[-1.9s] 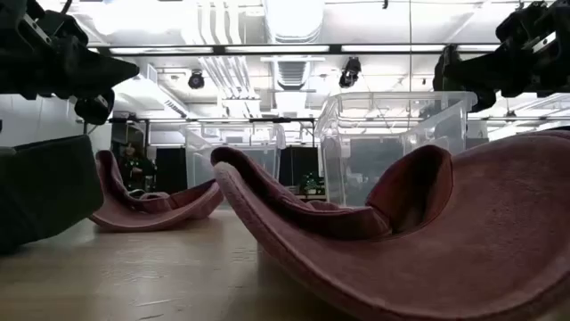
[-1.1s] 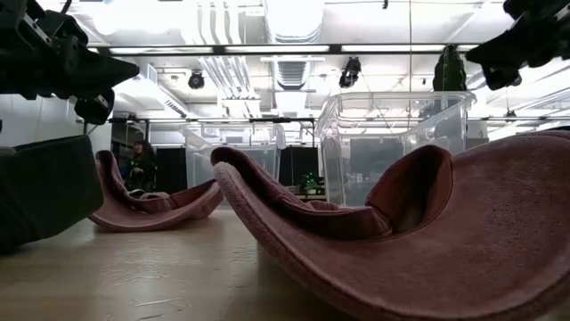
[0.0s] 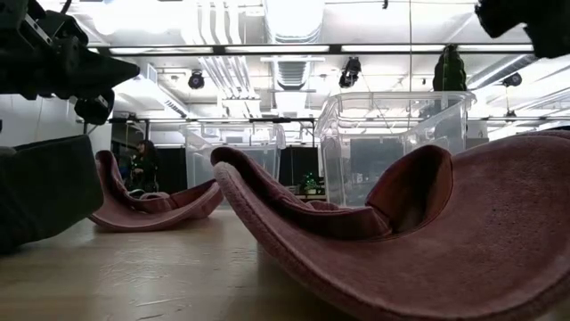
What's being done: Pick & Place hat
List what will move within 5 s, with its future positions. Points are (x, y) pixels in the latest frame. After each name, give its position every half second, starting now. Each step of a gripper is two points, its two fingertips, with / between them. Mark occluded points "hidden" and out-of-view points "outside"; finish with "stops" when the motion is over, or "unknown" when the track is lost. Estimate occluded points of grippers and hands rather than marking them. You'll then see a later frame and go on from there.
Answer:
robot's right gripper: (543, 57)/(543, 57) outside outside outside outside outside outside outside outside outside outside

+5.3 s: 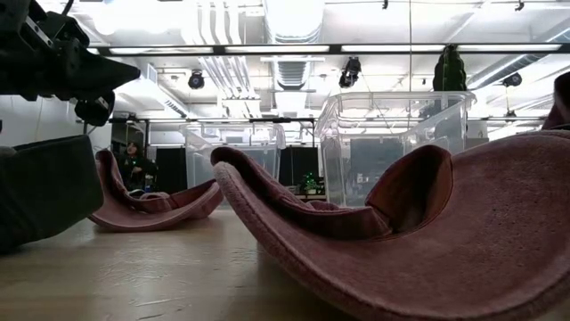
pink visor hat: (565, 111) hidden hidden hidden (379, 21) (395, 56) (396, 78) (393, 93) (390, 103) (390, 125) (392, 172)
robot's right gripper: outside outside outside outside (431, 6)/(432, 6) (446, 48)/(446, 48) (445, 70)/(445, 70) (434, 78)/(434, 78) (433, 85)/(434, 85) (432, 92)/(434, 92) (429, 91)/(438, 93)

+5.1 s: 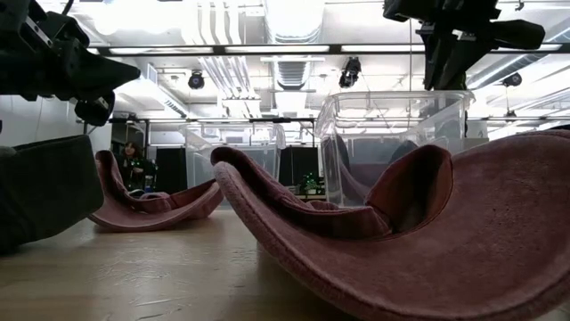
pink visor hat: (414, 230) (414, 230) (414, 230) (414, 230) (414, 230) (414, 230) (413, 230) (411, 230) (411, 230) (415, 230) (343, 130)
robot's right gripper: (429, 90)/(439, 92) outside outside outside (472, 21)/(496, 59) (435, 111)/(483, 138) (402, 139)/(456, 165) (403, 149)/(458, 173) (404, 193)/(457, 221) (423, 211)/(438, 219) (368, 139)/(368, 139)

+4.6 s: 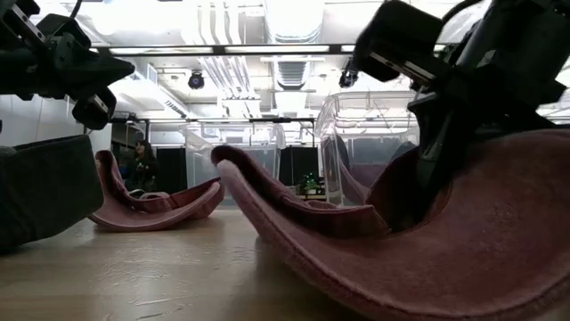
pink visor hat: (416, 230) (325, 105) hidden hidden (383, 58) (380, 95) (380, 114) (383, 126) (380, 138) (381, 147) (382, 153)
robot's right gripper: (418, 206)/(424, 210) (355, 114)/(355, 114) outside outside (398, 52)/(398, 52) (391, 94)/(391, 94) (392, 103)/(393, 104) (396, 107)/(398, 108) (401, 111)/(402, 112) (396, 109)/(407, 114) (394, 96)/(408, 104)

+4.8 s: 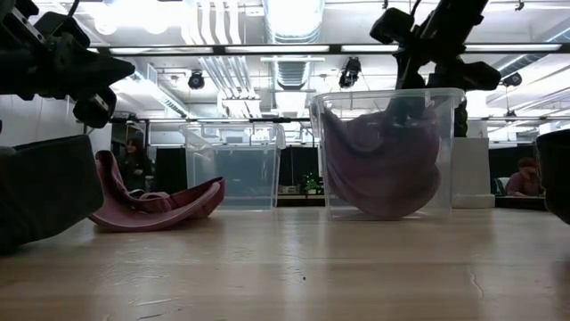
pink visor hat: (382, 151) (382, 155) (383, 160) stops
robot's left gripper: (125, 70)/(125, 70) (125, 70)/(125, 70) (127, 71)/(127, 71) (127, 72)/(127, 72) (120, 77)/(120, 77) (128, 50)/(128, 50) (116, 70)/(116, 70) (89, 98)/(89, 98) (85, 120)/(85, 120) (72, 125)/(73, 125) (77, 131)/(94, 126)
robot's right gripper: (395, 105)/(411, 113) (408, 85)/(419, 91) (404, 93)/(414, 97) (399, 113)/(410, 116) (387, 15)/(395, 23) outside outside/(467, 2) outside stops

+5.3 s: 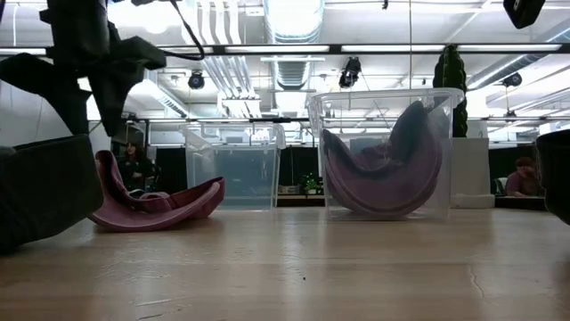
pink visor hat: (150, 201) (148, 201) (147, 201) (154, 171) (176, 123) (254, 36) (320, 5) (345, 9) (347, 11) (352, 12) (361, 11)
robot's left gripper: (88, 135)/(114, 128) (94, 167)/(125, 160) (97, 198)/(128, 188) (117, 193)/(119, 193) (161, 97)/(161, 97) outside outside outside (313, 0)/outside (315, 1)/(315, 1) outside
robot's right gripper: outside outside outside outside outside outside outside outside outside/(424, 1) outside/(411, 10) outside/(403, 16)

